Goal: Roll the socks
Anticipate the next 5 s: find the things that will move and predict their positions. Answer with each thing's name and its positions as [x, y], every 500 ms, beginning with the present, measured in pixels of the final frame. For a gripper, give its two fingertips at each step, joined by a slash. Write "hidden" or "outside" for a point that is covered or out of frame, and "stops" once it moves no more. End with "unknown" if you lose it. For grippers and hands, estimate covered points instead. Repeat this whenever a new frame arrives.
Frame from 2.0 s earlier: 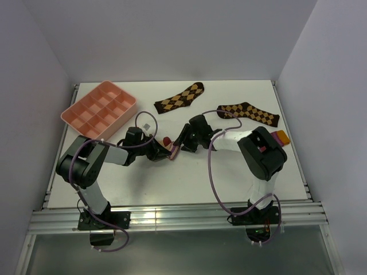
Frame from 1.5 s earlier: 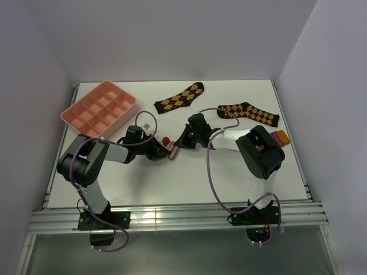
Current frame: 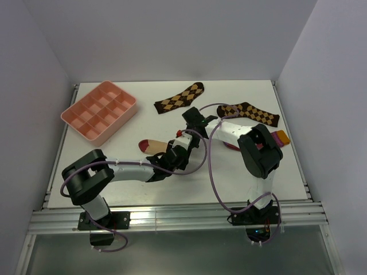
tan sock with red toe: [160, 148] [162, 148] [165, 149] [163, 150] [161, 150] [159, 151] [168, 149] [176, 151] [172, 148] [169, 148] [168, 148]
robot's left gripper: [176, 154]/[185, 158] [177, 154]/[178, 155] [171, 152]/[171, 152] [164, 153]/[164, 153] [162, 153]/[162, 153] [160, 153]/[160, 153] [163, 151]/[164, 150] [170, 149]/[179, 146] [177, 150]/[187, 152] [180, 153]/[188, 156] [182, 153]/[182, 153]
robot's right gripper: [183, 148]/[183, 148] [180, 147]/[180, 147] [175, 134]/[184, 139] [171, 137]/[181, 142] [165, 144]/[174, 148] [161, 144]/[167, 146] [168, 144]/[168, 144] [186, 146]/[186, 146] [188, 147]/[188, 147] [187, 147]/[188, 147] [183, 144]/[188, 146]

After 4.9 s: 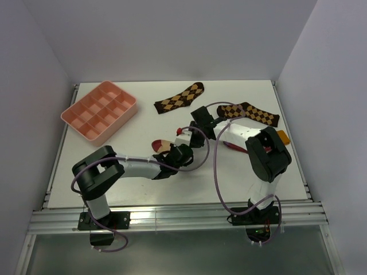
tan sock with red toe: [168, 148] [172, 147] [172, 146] [171, 145] [171, 145] [174, 146] [171, 145] [171, 144] [181, 144] [182, 143] [181, 141]
robot's left gripper: [182, 153]/[182, 153] [174, 150]/[174, 150] [171, 149]/[171, 149] [171, 147]/[171, 147] [163, 148]/[170, 144] [168, 145]/[177, 147] [174, 150]/[184, 155] [178, 152]/[178, 152] [179, 149]/[179, 149] [179, 146]/[179, 146] [178, 144]/[178, 144]
robot's right gripper: [184, 144]/[188, 146] [179, 136]/[190, 142] [175, 141]/[184, 146] [172, 142]/[178, 145] [175, 143]/[177, 144] [179, 144]/[181, 145] [180, 146]/[182, 147] [180, 145]/[182, 146] [178, 138]/[187, 143] [180, 134]/[190, 142] [183, 136]/[192, 144]

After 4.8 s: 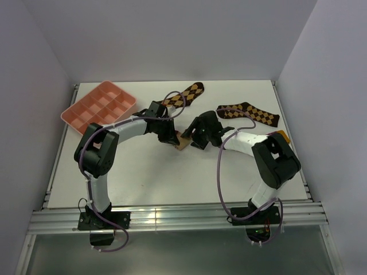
robot's left gripper: [179, 144]/[179, 144] [178, 144]/[178, 144] [173, 146]/[177, 145] [170, 144]/[181, 147] [178, 144]/[189, 149] [180, 148]/[187, 152] [183, 150]/[183, 151] [180, 147]/[180, 147] [177, 144]/[177, 144] [176, 144]/[176, 144] [174, 145]/[177, 144]
robot's right gripper: [182, 135]/[191, 143] [182, 135]/[189, 142] [183, 138]/[184, 138] [185, 142]/[186, 143] [185, 145]/[187, 146] [184, 146]/[186, 147] [181, 145]/[187, 148] [183, 135]/[194, 143] [180, 136]/[190, 144] [177, 137]/[186, 144] [180, 139]/[181, 140]

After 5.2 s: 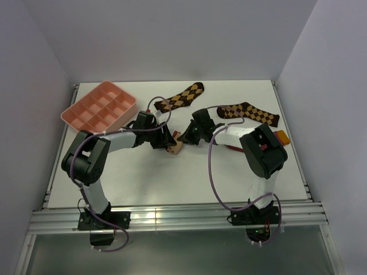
tan sock with red toe: [175, 143] hidden hidden hidden hidden [172, 145] [169, 146] [149, 139] [121, 125] [93, 124] [92, 133]
robot's left gripper: [168, 146]/[176, 144] [174, 145]/[185, 148] [174, 149]/[185, 155] [174, 149]/[181, 152] [171, 147]/[178, 149] [167, 148]/[174, 149] [167, 147]/[174, 147] [144, 135]/[151, 134] [104, 111]/[111, 109] [84, 120]/[91, 117] [84, 130]/[90, 127]
robot's right gripper: [180, 141]/[180, 141] [182, 144]/[183, 145] [182, 145]/[183, 146] [181, 145]/[183, 145] [179, 136]/[191, 143] [205, 129]/[216, 138] [220, 128]/[231, 137] [222, 128]/[233, 137] [220, 128]/[230, 137] [218, 130]/[228, 138] [217, 130]/[226, 138]

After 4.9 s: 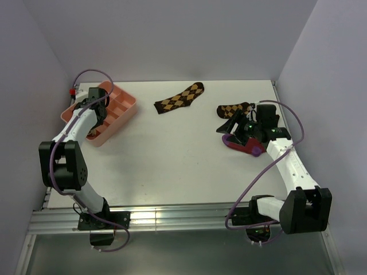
tan sock with red toe: [92, 132] [93, 134] [92, 136] [91, 137] [90, 137] [90, 136] [90, 136] [90, 136] [88, 136] stops
robot's left gripper: [84, 130]/[90, 127] [86, 134]/[92, 130] [86, 138]/[91, 134] [86, 139]/[91, 135] [83, 140]/[91, 133] [83, 140]/[91, 133] [83, 140]/[91, 132] [83, 139]/[91, 131] [81, 139]/[91, 130] [81, 129]/[86, 125] [86, 137]/[88, 135]

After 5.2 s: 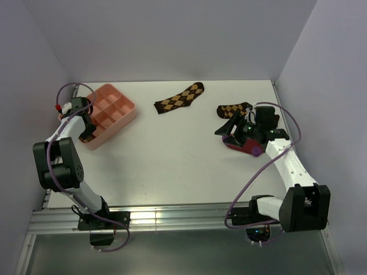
maroon sock with purple toe and orange cuff: [256, 144] [256, 144] [256, 144] [247, 144] [222, 143] [196, 142] [182, 155] [177, 162] [177, 159] [178, 155] [179, 154]
robot's left gripper: [85, 138]/[89, 134] [71, 119]/[85, 107] [84, 123]/[102, 113] [96, 129]/[114, 122] [104, 130]/[122, 124] [105, 131]/[123, 124] [106, 132]/[124, 126] [107, 132]/[124, 125] [106, 133]/[124, 127] [121, 134]/[139, 132] [167, 145]/[182, 152]
robot's right gripper: [216, 132]/[224, 140] [226, 128]/[236, 135] [236, 132]/[245, 138] [219, 140]/[227, 144] [167, 122]/[176, 125] [214, 133]/[219, 135] [202, 163]/[206, 163] [166, 145]/[170, 143] [159, 151]/[161, 150] [165, 132]/[169, 131] [209, 120]/[223, 125]

